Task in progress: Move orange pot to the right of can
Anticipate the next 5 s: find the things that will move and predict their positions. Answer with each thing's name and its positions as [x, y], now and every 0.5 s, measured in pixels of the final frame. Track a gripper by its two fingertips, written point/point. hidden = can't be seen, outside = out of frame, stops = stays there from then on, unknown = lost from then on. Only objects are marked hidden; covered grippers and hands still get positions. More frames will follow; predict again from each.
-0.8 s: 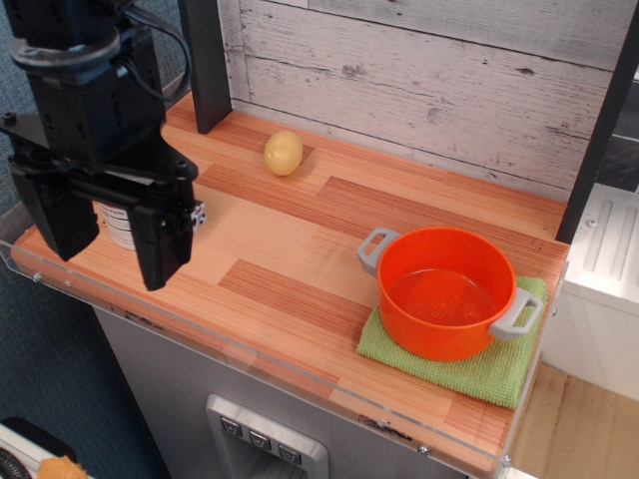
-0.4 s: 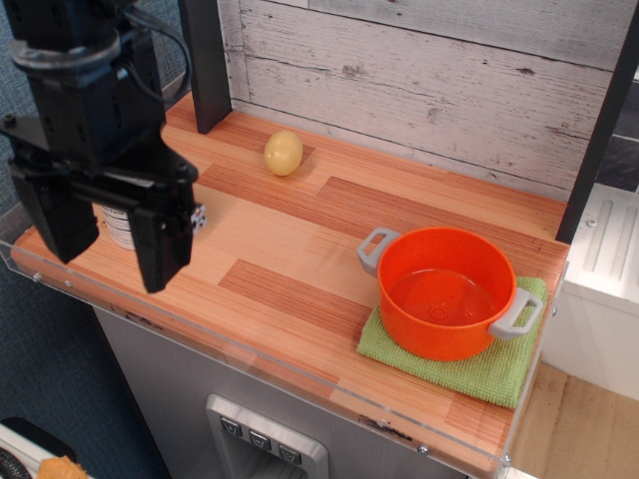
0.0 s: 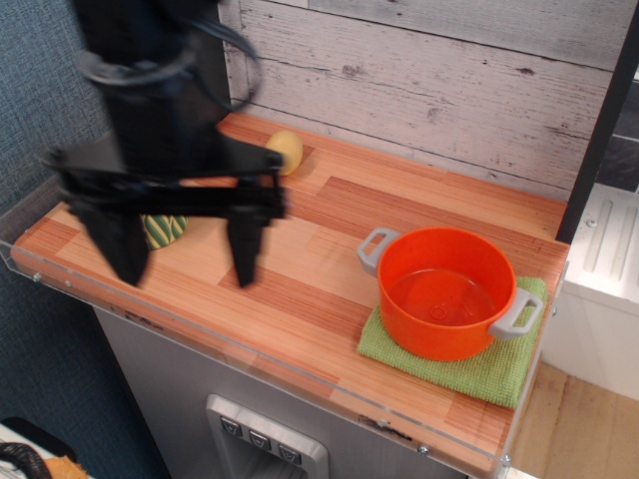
orange pot with gray handles: [447, 291] [447, 291] [447, 291] [447, 291] [449, 289] [447, 268] [373, 254] [286, 237] [225, 227] [209, 235] [216, 243]
black robot gripper: [134, 283]/[246, 285] [262, 306]/[362, 292] [344, 327]/[432, 304] [356, 333]/[421, 315] [374, 323]/[406, 312] [375, 299]/[396, 290] [295, 264]/[317, 258] [210, 231]/[230, 230] [155, 213]/[173, 217] [144, 221]/[161, 226] [150, 232]/[167, 236]

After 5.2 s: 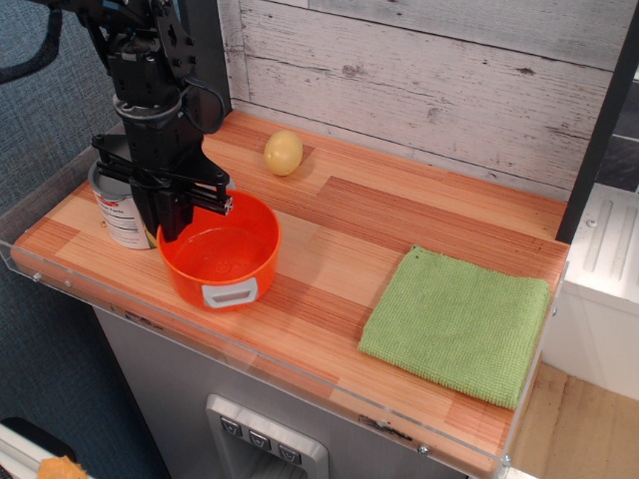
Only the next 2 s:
black robot gripper: [154, 236]/[171, 239] [146, 234]/[184, 244] [128, 213]/[199, 236] [145, 156]/[224, 175] [151, 104]/[229, 113]

